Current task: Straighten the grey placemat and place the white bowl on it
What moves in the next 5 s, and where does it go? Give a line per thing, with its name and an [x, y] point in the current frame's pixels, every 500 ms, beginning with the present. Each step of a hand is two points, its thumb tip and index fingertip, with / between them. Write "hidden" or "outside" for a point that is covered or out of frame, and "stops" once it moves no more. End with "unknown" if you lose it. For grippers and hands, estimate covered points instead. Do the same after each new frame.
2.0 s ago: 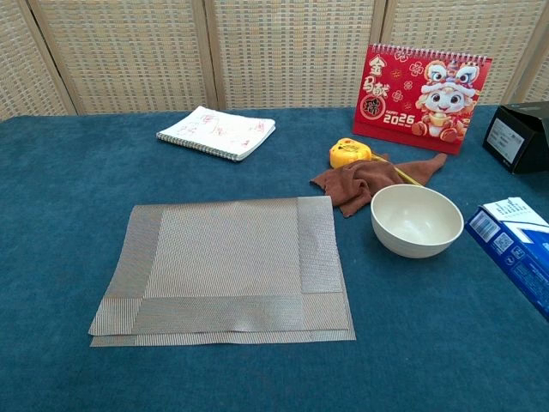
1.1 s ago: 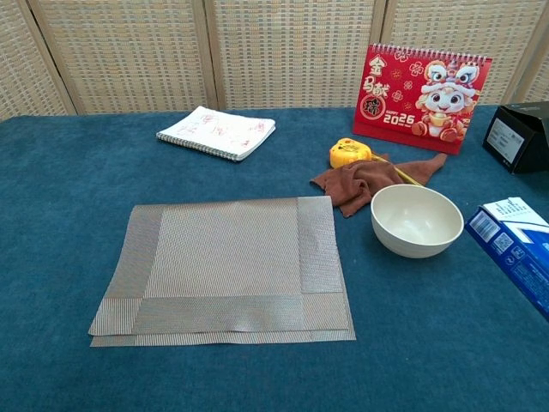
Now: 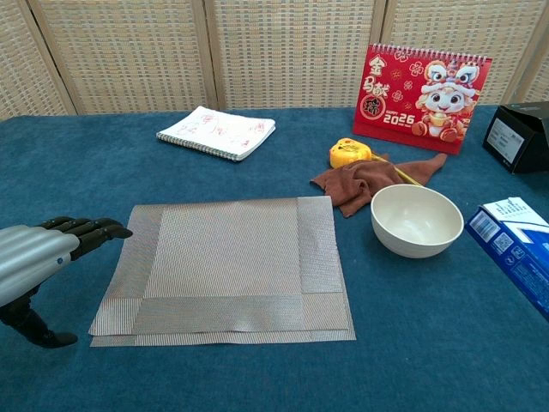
grey placemat: [228, 273] [228, 273] [232, 270] [231, 271] [220, 282] [209, 274] [198, 244] [195, 230] [194, 240] [193, 245] [193, 245]
left robot hand: [75, 339]/[130, 234] [100, 340]/[152, 238] [113, 322]/[159, 240] [123, 295]/[155, 257] [116, 282]/[132, 262] [107, 215]/[116, 200] [106, 165]/[110, 147] [112, 159]/[116, 122] [100, 162]/[112, 103] [61, 158]/[77, 85] outside

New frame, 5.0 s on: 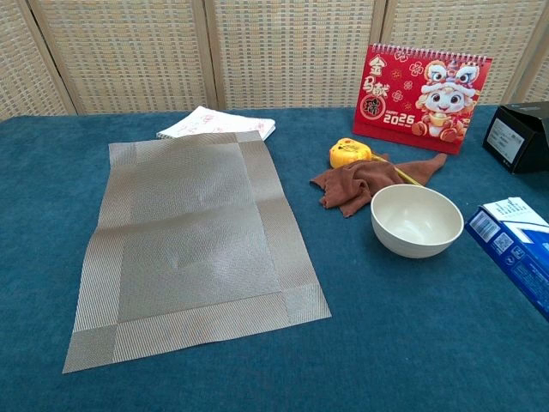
white bowl: [417, 221] [417, 221] [417, 221] [417, 221] [417, 221] [417, 221] [419, 210] [430, 172] [447, 135] [463, 128] [460, 167]
right robot hand: outside outside outside [471, 270]/[437, 201] [443, 265]/[420, 212] [425, 264]/[425, 240] [424, 250]/[434, 230] [433, 209]/[446, 189] [448, 168]/[460, 149] [467, 157]/[476, 138] [466, 193]/[465, 168]

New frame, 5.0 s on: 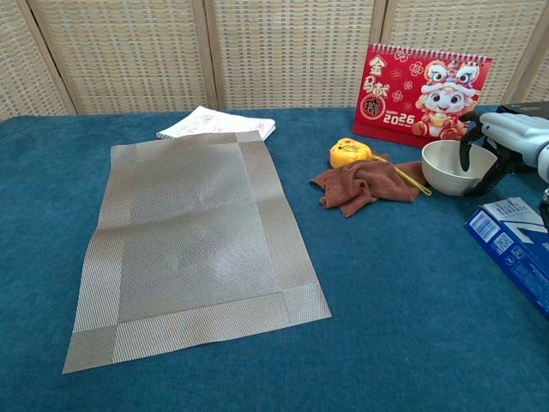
grey placemat: [193, 245] [193, 245] [193, 245] [193, 245] [193, 245] [193, 245] [193, 245] [191, 244] [184, 241] [186, 250] [184, 251]
right robot hand: [466, 193]/[465, 168] [458, 194]/[442, 136] [418, 256]/[385, 173] [354, 302]/[322, 213] [357, 330]/[324, 235] [332, 332]/[305, 238] [316, 326]/[294, 233] [308, 309]/[289, 231] [297, 280]/[280, 237] [303, 288]/[291, 270] [301, 291]/[293, 274]

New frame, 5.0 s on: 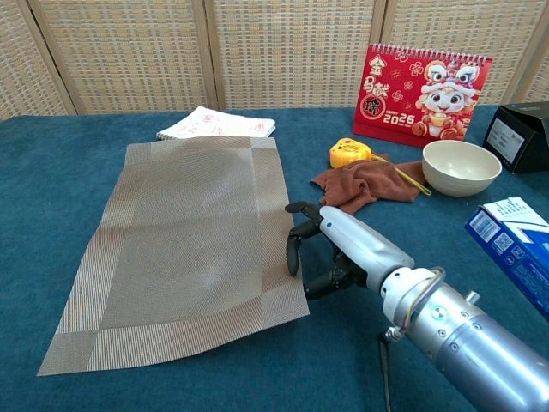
grey placemat: [184, 251] [184, 251] [187, 248] [196, 244] [230, 247] [275, 238] [319, 234] [358, 234] [395, 251] [394, 257] [394, 257]
right robot hand: [301, 291]/[293, 274] [303, 293]/[305, 280] [311, 283]/[313, 273] [330, 267]/[329, 256] [369, 237]/[377, 228] [415, 187]/[422, 171] [454, 153]/[459, 131] [490, 142]/[475, 117] [523, 137]/[479, 107] outside outside

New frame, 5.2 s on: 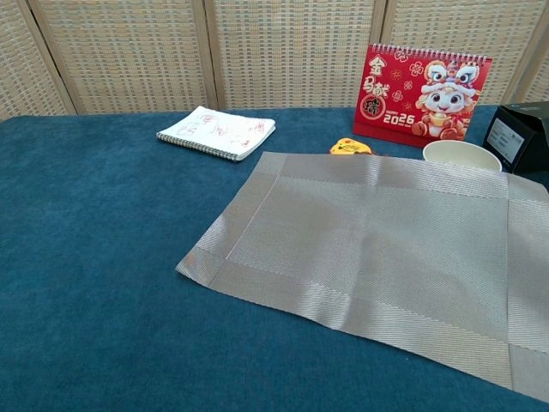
grey placemat: [394, 257] [394, 257] [394, 257] [398, 256] [392, 258] [352, 271] [302, 291] [280, 307] [278, 314] [278, 318] [278, 319]
left robot hand: outside [86, 228]/[128, 160] [157, 264]/[202, 208] [195, 273]/[232, 233] [201, 268]/[220, 248] [161, 273]/[171, 261] [105, 313]/[118, 300] [74, 348]/[89, 332] [69, 363]/[85, 347] [68, 378]/[105, 336] [53, 384]/[148, 260]

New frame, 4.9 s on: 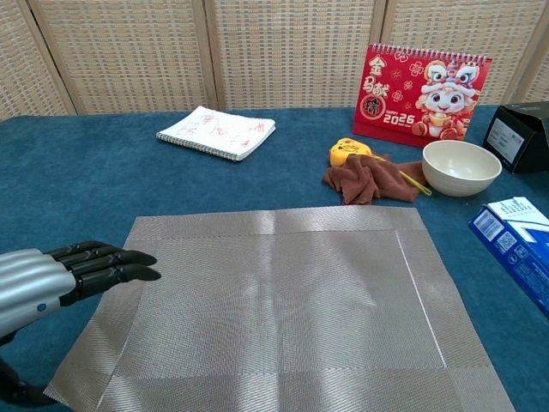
white bowl: [461, 167] [461, 167] [461, 167] [461, 167] [461, 167] [461, 167] [464, 162] [466, 153] [445, 148] [403, 168] [375, 194]
left robot hand: [58, 397]/[159, 276] [36, 344]/[117, 211] outside outside outside outside outside outside outside outside outside
right robot hand: outside outside outside [527, 162]/[514, 111] [490, 178]/[483, 140] [473, 185]/[471, 156] [472, 187]/[474, 168] [472, 183]/[474, 170] [454, 182]/[456, 169] [417, 209]/[419, 195] [394, 239]/[395, 225]

